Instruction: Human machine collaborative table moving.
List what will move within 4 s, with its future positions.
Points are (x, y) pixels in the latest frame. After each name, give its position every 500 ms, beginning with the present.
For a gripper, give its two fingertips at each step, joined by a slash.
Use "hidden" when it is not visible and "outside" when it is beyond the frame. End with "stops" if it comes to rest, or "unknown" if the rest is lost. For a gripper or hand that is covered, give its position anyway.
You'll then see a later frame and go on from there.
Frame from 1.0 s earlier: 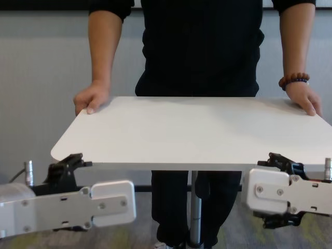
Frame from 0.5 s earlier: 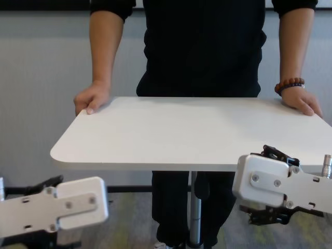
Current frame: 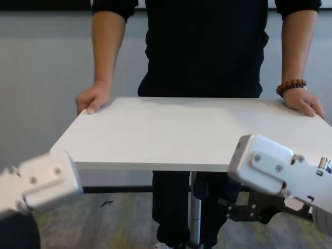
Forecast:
left gripper: (48, 209)/(62, 248) (46, 173)/(70, 225) (49, 134)/(78, 183) (58, 129)/(88, 178) (66, 125)/(98, 174) (76, 127)/(106, 177) (80, 123)/(111, 173) stops
right gripper: (240, 153)/(218, 200) (241, 136)/(209, 183) (248, 116)/(212, 163) (245, 124)/(209, 170) (243, 132)/(206, 176) (242, 137)/(206, 181) (243, 134)/(207, 178) stops

